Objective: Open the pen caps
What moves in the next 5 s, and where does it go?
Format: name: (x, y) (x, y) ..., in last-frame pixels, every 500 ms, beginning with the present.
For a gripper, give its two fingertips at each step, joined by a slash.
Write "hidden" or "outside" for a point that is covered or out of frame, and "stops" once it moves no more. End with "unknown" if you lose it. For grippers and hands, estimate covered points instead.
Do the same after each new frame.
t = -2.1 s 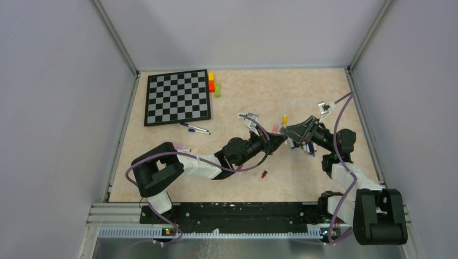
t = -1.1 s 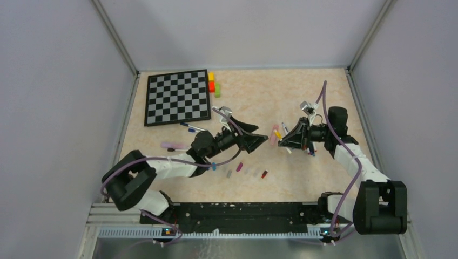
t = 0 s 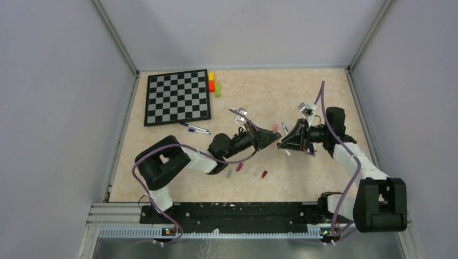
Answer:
yellow pen cap: (277, 136) (264, 126) (247, 113) (266, 168) hidden hidden hidden hidden hidden hidden hidden
white pen with yellow tip: (284, 147) (286, 146) (288, 144) (313, 142) (314, 141) (314, 141) (315, 141) stops
robot's left gripper: (281, 134)/(281, 134) (245, 71)/(245, 71) (245, 104)/(245, 104) (269, 166)/(269, 166) (281, 174)/(281, 174) (274, 174)/(276, 175) (271, 172)/(276, 175) (274, 166)/(279, 169) (269, 171)/(277, 176) (271, 171)/(276, 174) (271, 172)/(274, 173)
robot's right gripper: (277, 145)/(277, 145) (275, 146)/(275, 145) (280, 143)/(281, 142) (300, 133)/(301, 133) (307, 130)/(308, 130) (308, 130)/(309, 129) (310, 131)/(310, 131) (314, 132)/(314, 132) stops

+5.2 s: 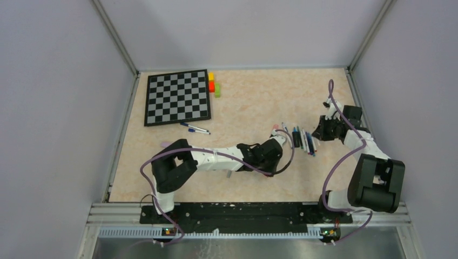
robot's left gripper: (271, 171)/(275, 172) (258, 158)/(267, 163) (234, 151)/(252, 159) (228, 151)/(246, 156) (219, 150)/(236, 152) (199, 148)/(215, 144) (186, 147)/(200, 137) (177, 144)/(185, 136) (174, 148)/(182, 139) (175, 146)/(181, 138) (176, 137)/(180, 133)

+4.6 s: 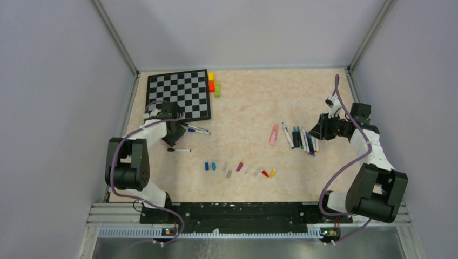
lilac highlighter: (171, 141) (172, 135) (172, 137) (193, 135) (214, 133) (251, 145) (269, 147) (271, 148) (273, 150) (274, 152) (275, 154)
lilac highlighter cap: (180, 141) (180, 137) (180, 139) (196, 131) (212, 122) (252, 133) (270, 135) (273, 137) (275, 138) (276, 140) (277, 142)
robot's left gripper: (175, 143)/(181, 136) (176, 137)/(180, 133) (176, 140)/(178, 138) (180, 134)/(182, 131) (216, 136)/(217, 136) (253, 148)/(254, 150) (269, 149)/(271, 151) (275, 149)/(277, 150) (276, 149)/(279, 150) (277, 149)/(279, 151) (257, 149)/(270, 161)
robot's right gripper: (309, 133)/(313, 132) (309, 133)/(313, 132) (309, 133)/(313, 132) (309, 133)/(313, 132) (304, 131)/(307, 129) (289, 137)/(292, 131) (281, 137)/(284, 132) (274, 141)/(277, 136) (274, 138)/(276, 135) (274, 137)/(275, 136) (273, 141)/(273, 139)

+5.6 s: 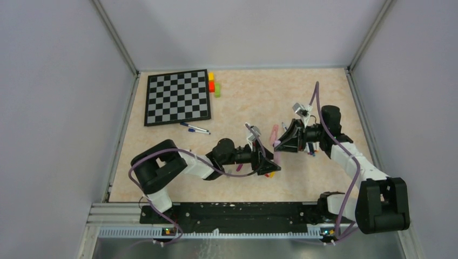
lilac highlighter: (276, 156) (275, 157) (274, 158) (274, 158) (274, 156) (265, 167) (252, 160) (244, 159) (239, 158) (238, 157) (233, 154)
lilac highlighter cap: (277, 145) (277, 145) (277, 146) (276, 147) (282, 131) hidden hidden hidden hidden hidden (242, 154)
robot's left gripper: (278, 158)/(281, 167) (282, 161)/(282, 163) (280, 163)/(280, 164) (279, 164)/(279, 165) (280, 160)/(281, 161) (264, 185)/(264, 185) (252, 168)/(253, 170) (247, 167)/(248, 168) (241, 161)/(242, 162) (242, 163)/(243, 164) (237, 158)/(238, 159)
robot's right gripper: (274, 148)/(273, 145) (273, 150)/(273, 147) (273, 149)/(272, 142) (272, 152)/(271, 146) (274, 144)/(273, 142) (286, 109)/(287, 108) (287, 137)/(289, 137) (280, 145)/(281, 144) (266, 165)/(267, 163) (261, 159)/(262, 158) (240, 153)/(242, 150)

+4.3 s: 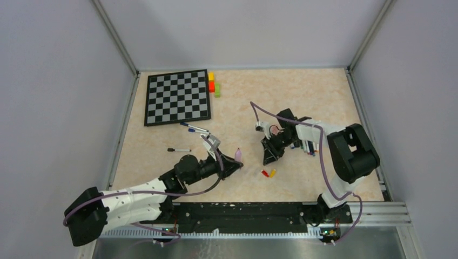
lilac highlighter: (238, 157) (236, 156) (232, 155) (235, 137) (239, 119) (241, 116) (244, 115) stops
robot's left gripper: (242, 162)/(243, 163) (239, 161)/(240, 162) (236, 159)/(237, 160) (238, 158)/(240, 159) (240, 124)/(241, 123) (245, 112)/(246, 112) (243, 117)/(249, 114) (236, 107)/(245, 106) (206, 129)/(222, 127) (182, 154)/(196, 141) (168, 162)/(177, 146)
robot's right gripper: (263, 164)/(265, 162) (244, 152)/(246, 149) (233, 145)/(236, 143) (271, 126)/(275, 122) (292, 123)/(298, 119) stops

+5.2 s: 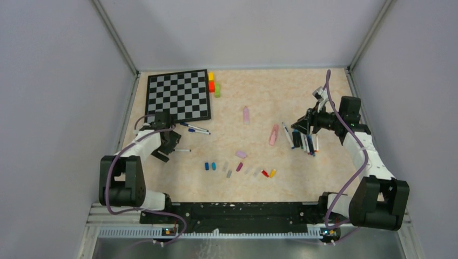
white pen with black cap: (179, 150) (179, 150) (179, 150) (180, 149) (192, 140) (228, 140) (253, 140) (266, 140) stops
robot's left gripper: (168, 158)/(176, 144) (170, 152)/(175, 145) (169, 152)/(172, 146) (170, 149)/(171, 147) (182, 128)/(182, 127) (230, 127)/(230, 127) (255, 127)/(256, 128) (266, 129)/(266, 130) (265, 127)/(267, 129) (265, 127)/(269, 131) (267, 128)/(270, 131)
robot's right gripper: (292, 125)/(297, 120) (292, 125)/(297, 120) (292, 125)/(297, 120) (292, 125)/(297, 120) (290, 126)/(295, 121) (277, 140)/(278, 132) (269, 145)/(269, 137) (266, 146)/(265, 139) (265, 143)/(265, 143) stops

